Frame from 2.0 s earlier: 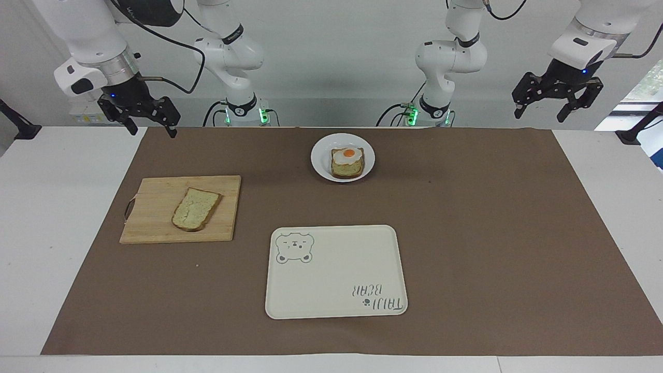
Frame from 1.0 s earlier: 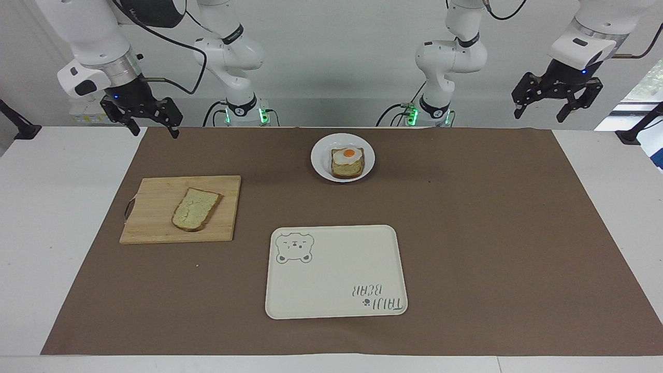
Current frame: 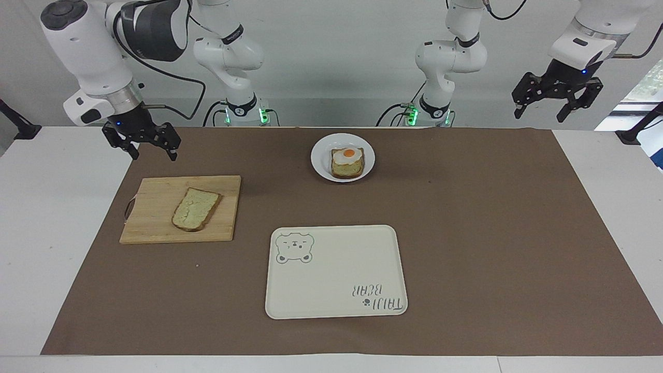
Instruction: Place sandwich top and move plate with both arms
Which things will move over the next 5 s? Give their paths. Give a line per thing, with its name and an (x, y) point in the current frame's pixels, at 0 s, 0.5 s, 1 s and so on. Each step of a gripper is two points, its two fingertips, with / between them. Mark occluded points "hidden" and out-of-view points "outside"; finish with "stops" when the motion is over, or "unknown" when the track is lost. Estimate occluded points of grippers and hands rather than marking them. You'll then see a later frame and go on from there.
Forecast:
plain bread slice: (197, 209) (197, 209) (197, 209) (197, 209) (197, 209) (195, 209) (193, 208) (200, 205) (237, 199) (284, 186) (327, 169)
robot's right gripper: (137, 157)/(173, 158) (144, 176)/(176, 177) (154, 193)/(184, 195) (163, 202)/(185, 205) (169, 203)/(187, 206) (178, 206)/(183, 207) (178, 205)/(180, 205) (179, 202)/(181, 202) (217, 198)/(218, 198) (268, 187)/(270, 186) (314, 170)/(316, 169)

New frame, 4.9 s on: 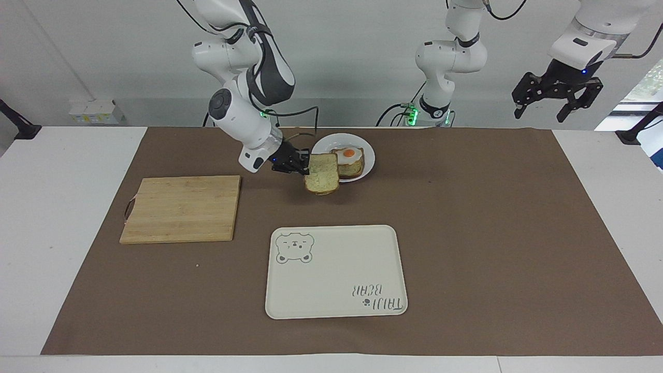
plain bread slice: (321, 173) (346, 155) stops
robot's left gripper: (519, 116)/(559, 119) (519, 116)/(559, 119) (519, 116)/(559, 119) (519, 116)/(559, 119) (519, 116)/(559, 119) (519, 116)/(559, 118) (492, 114)/(526, 122) (451, 128)/(479, 138) (401, 149)/(423, 159) (378, 153)/(393, 161) (368, 159)/(380, 165)
robot's right gripper: (305, 174)/(307, 173) (331, 157)/(333, 157) (332, 155)/(333, 154) (329, 156)/(342, 153) (314, 164)/(338, 158) (270, 183)/(297, 179) (199, 175)/(233, 174) (153, 143)/(190, 144) (149, 131)/(186, 133) stops

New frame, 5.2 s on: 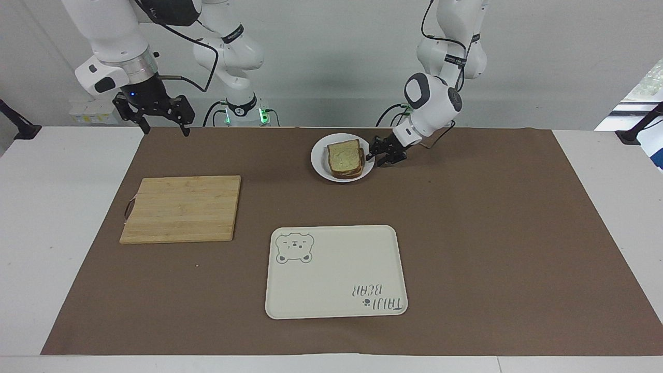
plain bread slice: (345, 156) (342, 158) (345, 167) (358, 171) (374, 197) (363, 242) (346, 271) (345, 278) stops
white round plate: (343, 157) (340, 158) (344, 166) (357, 170) (370, 196) (358, 241) (342, 269) (343, 277) stops
toast with fried egg: (348, 162) (345, 163) (350, 171) (362, 175) (376, 202) (365, 246) (348, 274) (349, 281) stops
robot's left gripper: (366, 160)/(376, 165) (367, 162)/(368, 163) (372, 167)/(373, 168) (387, 170)/(388, 171) (410, 192)/(410, 193) (392, 235)/(393, 236) (377, 264)/(378, 264) (377, 266)/(380, 267) (394, 266)/(408, 274) (436, 259)/(456, 270) (474, 244)/(499, 259)

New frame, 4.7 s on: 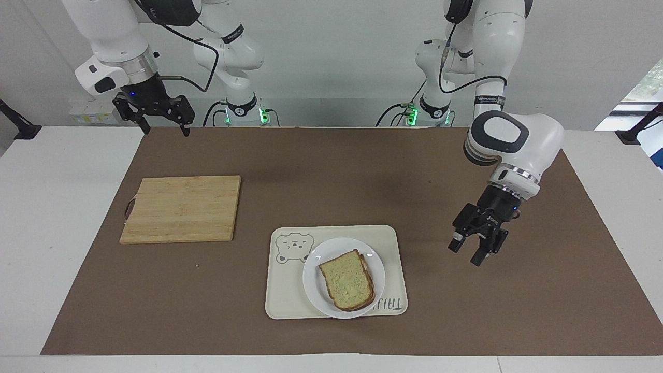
robot's left gripper: (455, 251)/(476, 263) (474, 244)/(499, 259) (474, 244)/(499, 259) (475, 239)/(504, 255) (475, 239)/(503, 255) (474, 238)/(503, 254) (469, 233)/(499, 245) (468, 232)/(498, 243) (495, 202)/(529, 212) (520, 165)/(560, 172) (534, 129)/(575, 136)

